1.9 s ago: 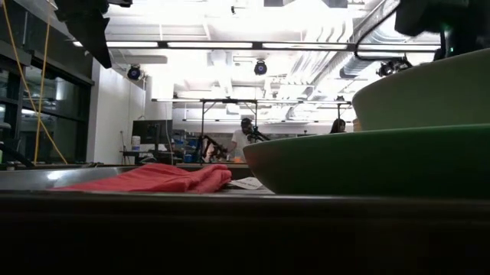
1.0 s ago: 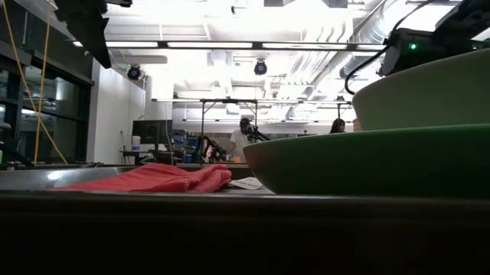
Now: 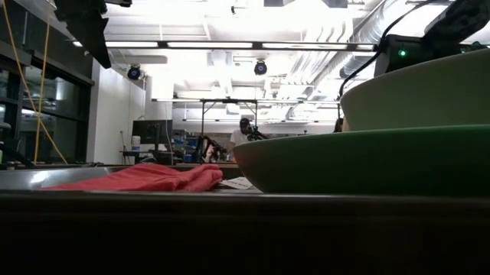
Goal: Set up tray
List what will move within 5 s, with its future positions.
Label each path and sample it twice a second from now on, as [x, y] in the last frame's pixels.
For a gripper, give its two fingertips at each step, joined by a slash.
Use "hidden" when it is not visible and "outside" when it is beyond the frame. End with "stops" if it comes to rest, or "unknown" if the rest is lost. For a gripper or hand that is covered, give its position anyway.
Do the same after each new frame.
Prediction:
orange cup: [364, 145] [362, 145] [343, 144] stops
robot's right gripper: [435, 194]/[471, 197] [424, 185]/[457, 189] [412, 168]/[443, 176] [419, 181]/[451, 187] [420, 187]/[451, 191] [421, 187]/[438, 190] [418, 191]/[437, 194] [421, 195]/[440, 197] [426, 196]/[440, 197] [434, 197]/[437, 197] [435, 194]/[436, 194]

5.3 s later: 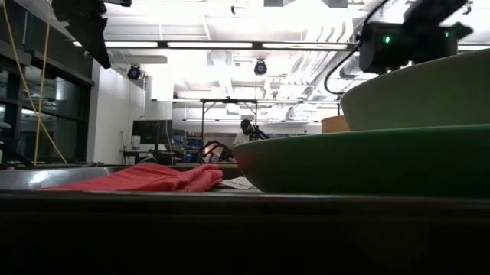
cream-handled knife: hidden hidden hidden hidden hidden [160, 55] [147, 91] [142, 132] [152, 150] [154, 153] [131, 166]
robot's left gripper: [109, 68]/[109, 68] [109, 68]/[109, 68] [110, 68]/[109, 68] [109, 68]/[109, 68] [102, 65]/[102, 66] [105, 57]/[106, 57] stops
robot's right gripper: [436, 173]/[436, 173] [464, 106]/[464, 106] [413, 21]/[413, 22] outside [203, 25]/[204, 25] [169, 73]/[169, 73] [155, 110]/[155, 110] [161, 140]/[161, 140] [166, 148]/[166, 148] [173, 152]/[174, 153] [141, 168]/[142, 169]

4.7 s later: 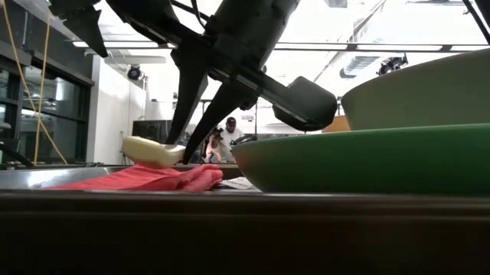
cream-handled knife: [152, 152] [116, 175] [123, 178] [130, 181] [136, 183] stops
robot's right gripper: [171, 152]/[172, 152] [144, 167]/[145, 167] [157, 172]/[157, 173] [160, 173]/[162, 174] [154, 169]/[168, 177] [159, 140]/[177, 151] [188, 58]/[201, 68] [275, 32]/[282, 37] [306, 76]/[319, 78] [316, 122]/[327, 119] [338, 154]/[351, 149]

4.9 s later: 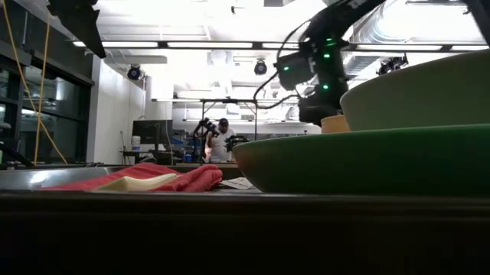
robot's right gripper: [340, 152]/[351, 146] [334, 169]/[349, 169] [332, 175]/[344, 174] [325, 184]/[338, 183] [320, 181]/[332, 180] [324, 194]/[331, 193] [321, 196]/[327, 195] [321, 195]/[321, 195] [328, 180]/[328, 180] [375, 154]/[375, 154] [364, 82]/[364, 82]

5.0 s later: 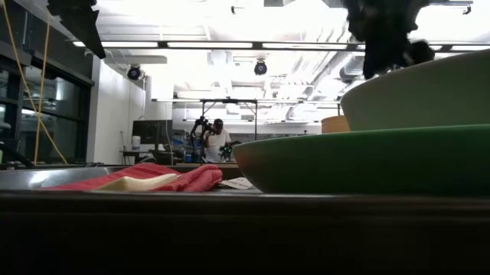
blue-handled fork: [363, 82] [335, 27] hidden [158, 41] [123, 113] [114, 132] [124, 138] [123, 138] [119, 134] [117, 133] [115, 155]
robot's right gripper: [364, 82]/[364, 82] [320, 16]/[320, 16] outside [166, 55]/[166, 55] [141, 127]/[142, 128] [136, 137]/[136, 137] [144, 143]/[144, 143] [144, 143]/[144, 143] [143, 142]/[143, 142] [140, 143]/[140, 143] [140, 159]/[140, 159]

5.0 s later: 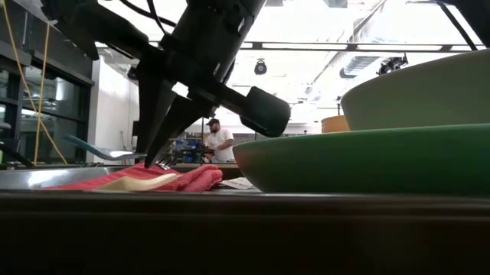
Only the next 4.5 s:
blue-handled fork: [115, 155] [112, 154] [127, 161] [141, 168] [153, 174] stops
robot's left gripper: [96, 60]/[97, 60] [96, 60]/[97, 60] [95, 60]/[96, 60] [94, 60]/[96, 60] [94, 60]/[96, 60] [90, 59]/[91, 60] [74, 73]/[76, 73] [70, 90]/[73, 90] [51, 112]/[57, 112] [51, 139]/[56, 140]
robot's right gripper: [140, 159]/[140, 159] [137, 157]/[138, 157] [135, 157]/[135, 158] [132, 156]/[146, 164] [134, 124]/[156, 138] [165, 43]/[181, 55] outside [375, 5]/[376, 5] [395, 49]/[395, 49] [397, 49]/[397, 49]

